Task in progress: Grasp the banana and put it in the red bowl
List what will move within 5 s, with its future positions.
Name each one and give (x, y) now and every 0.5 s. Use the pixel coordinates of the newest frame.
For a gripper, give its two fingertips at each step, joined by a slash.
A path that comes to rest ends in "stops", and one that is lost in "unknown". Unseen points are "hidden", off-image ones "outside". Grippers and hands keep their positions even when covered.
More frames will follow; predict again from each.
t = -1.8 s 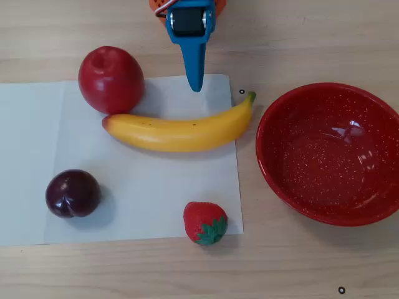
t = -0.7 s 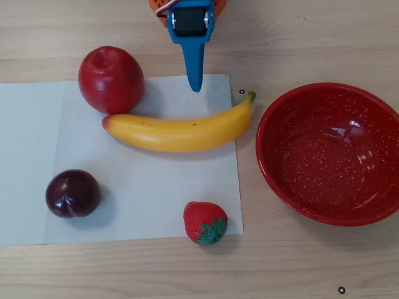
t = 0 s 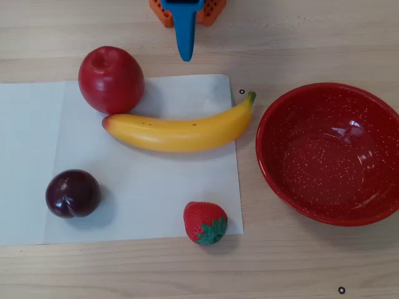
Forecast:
yellow banana: (181, 131) (181, 131) (181, 131) (181, 131) (181, 131) (181, 131) (182, 132) (182, 133) (181, 138) (178, 108) (217, 97)
red apple: (111, 80) (111, 80) (111, 80) (111, 80) (111, 80) (111, 80) (111, 80) (111, 80) (111, 80) (112, 72) (112, 72)
blue robot gripper: (186, 60)/(186, 58) (184, 67)/(184, 62) (181, 82)/(182, 68) (184, 124)/(184, 82) (190, 159)/(189, 96) (203, 179)/(198, 108) (203, 188)/(198, 115) (199, 196)/(195, 121) (191, 169)/(192, 126) (190, 141)/(190, 97) (237, 128)/(229, 86)

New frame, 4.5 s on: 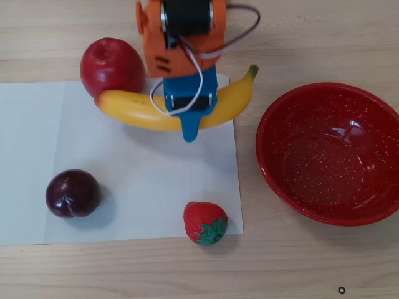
yellow banana: (178, 108) (217, 97) (256, 85) (295, 73) (326, 115) (329, 135) (320, 155) (328, 149) (327, 152) (326, 154) (325, 155)
blue robot gripper: (190, 141)/(190, 97) (237, 128)/(229, 86) (285, 115)/(268, 74) (332, 102)/(308, 62) (368, 135)/(335, 100) (376, 148)/(335, 116) (369, 131)/(328, 108) (318, 78)/(314, 75) (275, 78)/(272, 75) (232, 78)/(231, 74) (197, 79)/(196, 76)

